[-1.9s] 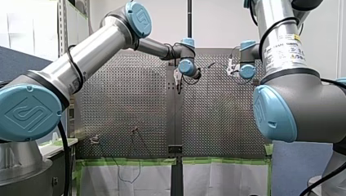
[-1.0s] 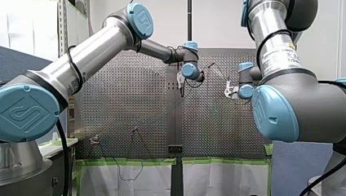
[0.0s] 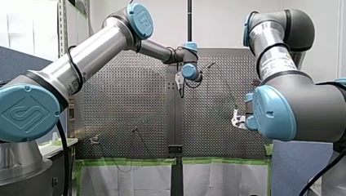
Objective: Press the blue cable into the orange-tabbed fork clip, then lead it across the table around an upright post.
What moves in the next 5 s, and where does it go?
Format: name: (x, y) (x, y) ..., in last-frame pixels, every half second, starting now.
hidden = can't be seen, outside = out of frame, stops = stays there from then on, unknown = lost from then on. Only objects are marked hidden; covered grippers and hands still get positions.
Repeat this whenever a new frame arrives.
blue cable: (169, 104) (173, 102) (177, 99) (181, 98) (182, 101) (182, 104) (183, 105) (183, 106) stops
robot's left gripper: (200, 77) (199, 78) (199, 78) (199, 78) (202, 77) (202, 67) (202, 59) (202, 70) (204, 64) (208, 57) (211, 54)
robot's right gripper: (250, 123) (264, 135) (275, 140) (274, 158) (276, 158) (274, 157) (272, 157) stops

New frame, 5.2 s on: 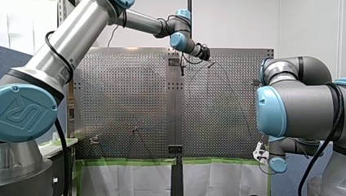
robot's left gripper: (209, 55) (207, 57) (205, 60) (199, 62) (197, 62) (196, 56) (198, 55) (197, 55) (196, 55) stops

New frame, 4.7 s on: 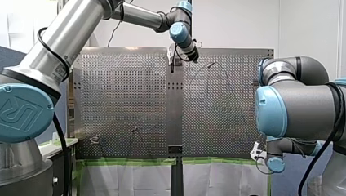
robot's left gripper: (196, 57) (191, 52) (183, 45) (182, 55) (181, 64) (180, 71) (178, 78) (176, 86) (174, 93) (170, 100) (166, 105)

